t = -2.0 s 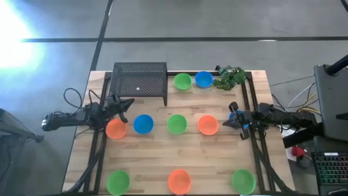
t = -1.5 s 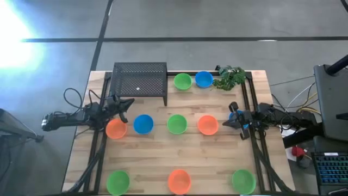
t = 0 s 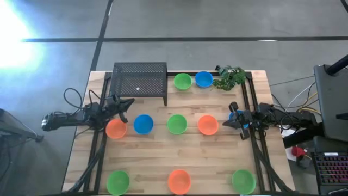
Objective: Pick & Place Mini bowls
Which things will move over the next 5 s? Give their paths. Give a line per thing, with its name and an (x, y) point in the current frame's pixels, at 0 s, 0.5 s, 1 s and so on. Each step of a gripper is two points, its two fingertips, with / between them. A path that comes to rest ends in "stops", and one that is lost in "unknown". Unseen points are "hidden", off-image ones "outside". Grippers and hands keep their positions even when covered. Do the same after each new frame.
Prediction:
robot's left gripper: (136, 101)/(136, 101) (136, 101)/(136, 101) (136, 101)/(136, 101) (136, 101)/(136, 101) (136, 102)/(136, 102) (139, 104)/(139, 104) (141, 109)/(141, 109) (140, 113)/(140, 113) (141, 116)/(141, 116) (135, 116)/(137, 119) (135, 116)/(137, 117)

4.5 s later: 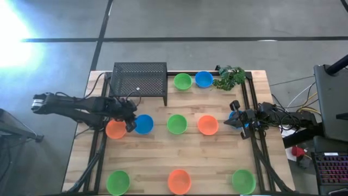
blue mini bowl: (144, 124) (144, 124) (144, 124) (144, 124) (143, 122) (141, 115) (140, 109) (135, 97) (129, 84) (125, 76) (123, 77)
robot's left gripper: (135, 116)/(137, 119) (135, 116)/(137, 117) (135, 116)/(138, 118) (136, 117)/(139, 119) (138, 121)/(138, 121) (138, 117)/(138, 117) (133, 107)/(133, 107) (127, 89)/(127, 89) (118, 76)/(118, 76) (118, 76)/(118, 76) (113, 78)/(113, 78)

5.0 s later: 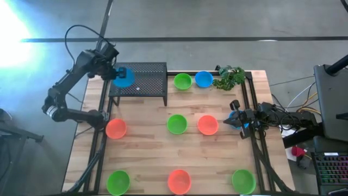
robot's left gripper: (113, 78)/(113, 78) (107, 75)/(107, 75) (110, 77)/(110, 77) (111, 78)/(111, 78) (112, 78)/(112, 78) (109, 77)/(111, 77) (109, 73)/(111, 72) (106, 67)/(109, 67) (120, 77)/(122, 79) (129, 89)/(131, 91) (130, 83)/(132, 84)

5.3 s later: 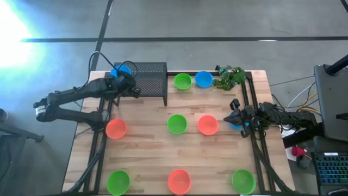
robot's left gripper: (128, 82)/(130, 83) (126, 80)/(128, 80) (129, 76)/(131, 77) (142, 91)/(144, 93) (145, 101)/(147, 103) stops
robot's right gripper: (224, 119)/(224, 119) (224, 119)/(224, 119) (224, 118)/(224, 118) (227, 109)/(227, 109) (226, 109)/(226, 109) (219, 112)/(219, 112) (214, 116)/(214, 116) (211, 119)/(211, 119) (208, 118)/(208, 118) (208, 117)/(208, 117) (207, 117)/(208, 114)

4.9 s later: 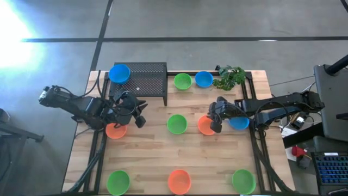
orange mini bowl: (208, 125) (208, 125) (208, 126) (205, 122) (192, 100) (184, 93) (183, 91) stops
robot's left gripper: (146, 102)/(148, 104) (146, 102)/(148, 104) (146, 102)/(148, 104) (146, 101)/(148, 103) (150, 96)/(151, 99) (158, 92)/(160, 94) (173, 91)/(175, 93) (174, 87)/(176, 89) (176, 86)/(177, 87) (175, 85)/(175, 85) (175, 84)/(175, 84)
robot's right gripper: (207, 117)/(208, 114) (207, 118)/(209, 114) (209, 122)/(210, 119) (204, 114)/(204, 114) (194, 88)/(194, 88) (188, 82)/(188, 82) (187, 80)/(187, 80) (187, 80)/(187, 80) (188, 80)/(188, 80) (186, 81)/(187, 80) (183, 84)/(186, 79)

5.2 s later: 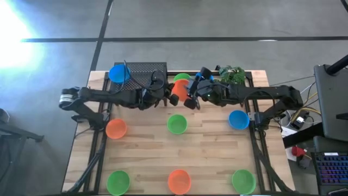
orange mini bowl: (182, 90) (167, 81) (151, 71) (144, 73) (142, 74) stops
robot's left gripper: (174, 83)/(174, 83) (158, 74)/(158, 74) (141, 64)/(141, 64) (134, 67)/(134, 67) (133, 70)/(133, 70) (132, 69)/(132, 69) (131, 67)/(131, 67) (131, 66)/(133, 67) (137, 68)/(139, 70) (135, 76)/(137, 77) (134, 75)/(136, 77)
robot's right gripper: (184, 85)/(187, 79) (192, 79)/(196, 74) (198, 77)/(201, 72) stops

